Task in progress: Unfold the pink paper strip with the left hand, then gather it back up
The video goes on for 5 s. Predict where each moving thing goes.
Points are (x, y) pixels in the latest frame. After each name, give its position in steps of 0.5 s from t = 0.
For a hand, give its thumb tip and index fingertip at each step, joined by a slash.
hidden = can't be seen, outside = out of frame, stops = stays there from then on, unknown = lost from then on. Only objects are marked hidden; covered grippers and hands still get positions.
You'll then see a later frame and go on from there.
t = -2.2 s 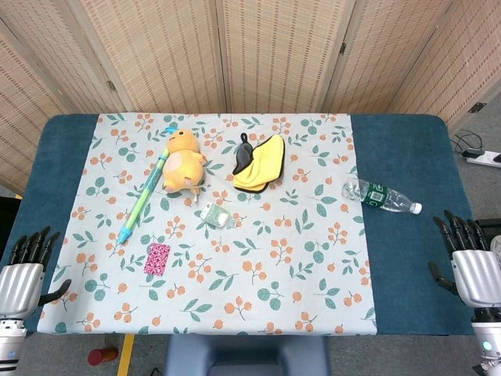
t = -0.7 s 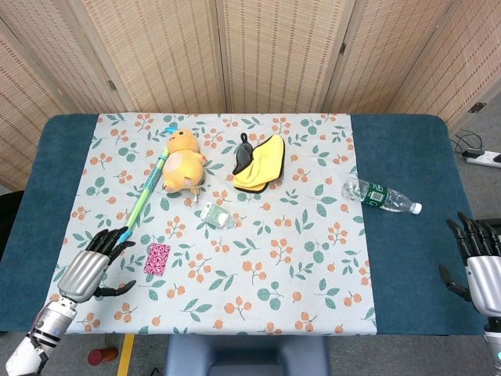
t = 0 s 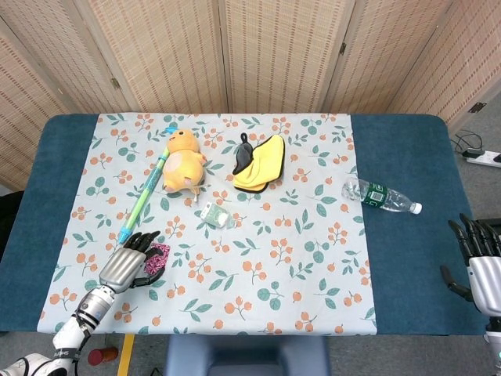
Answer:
pink patterned card: (157, 259) (157, 259) (157, 259) (161, 259) (164, 259) (166, 259) (179, 260) (189, 261) (190, 262) (190, 262) (201, 261)
pink patterned card: (157, 259) (157, 259) (157, 259) (157, 259) (157, 259) (158, 259) (170, 259) (178, 259) stops
left robot hand: (163, 269)/(162, 252) (155, 270)/(152, 254) (155, 272)/(149, 256) (169, 274)/(162, 256) (181, 275)/(175, 257) (168, 273)/(161, 256) (178, 274)/(171, 258) (185, 277)/(179, 260) (182, 278)/(177, 262) (185, 276)/(179, 259) (196, 277)/(191, 260)
right robot hand: (443, 267)/(450, 222) (442, 267)/(448, 222) (442, 268)/(449, 222) (445, 268)/(453, 223) (448, 268)/(457, 223) (445, 268)/(453, 222) (446, 268)/(454, 222) (448, 268)/(456, 222) (448, 268)/(456, 222) (449, 269)/(457, 223) (453, 269)/(462, 224)

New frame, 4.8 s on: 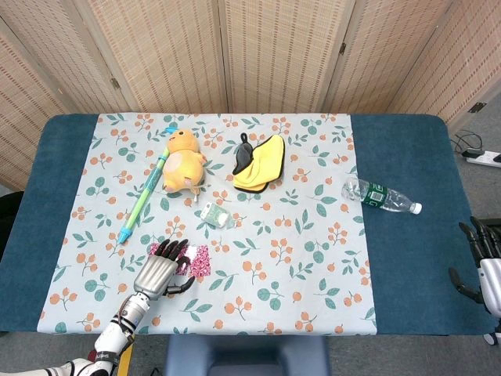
pink patterned card: (157, 259) (157, 259) (157, 259) (157, 259) (157, 259) (157, 259) (157, 259) (157, 259) (156, 257) (168, 256) (189, 258)
left robot hand: (193, 278)/(189, 262) (200, 275)/(196, 258) (177, 266)/(175, 242) (163, 273)/(166, 244) (156, 274)/(160, 243) (156, 275)/(160, 243) (157, 276)/(162, 243) (156, 276)/(161, 243) (156, 272)/(158, 242) (168, 269)/(170, 240) (188, 272)/(190, 243)

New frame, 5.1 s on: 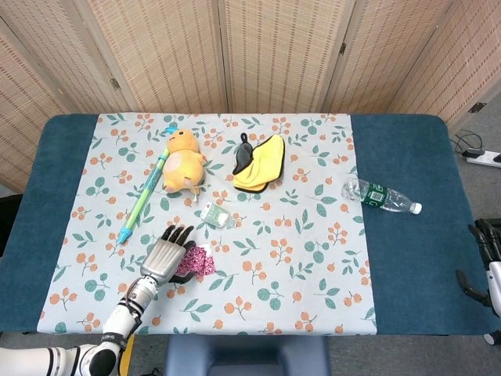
left robot hand: (193, 273)/(194, 244) (201, 272)/(200, 244) (200, 274)/(200, 244) (202, 276)/(202, 243) (203, 277)/(204, 242) (196, 276)/(199, 238) (169, 276)/(179, 240) (169, 274)/(179, 240) (171, 276)/(182, 241) (175, 276)/(184, 241) (175, 273)/(182, 241)

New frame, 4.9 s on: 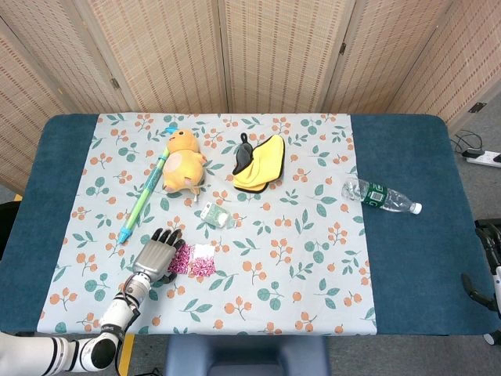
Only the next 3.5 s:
pink patterned card: (179, 258) (182, 257) (194, 259) (199, 260) stops
left robot hand: (175, 274)/(183, 241) (177, 271)/(183, 240) (188, 275)/(195, 242) (194, 274)/(200, 242) (195, 276)/(203, 241) (197, 277)/(205, 241) (178, 255)/(183, 219) (112, 242)/(107, 208)

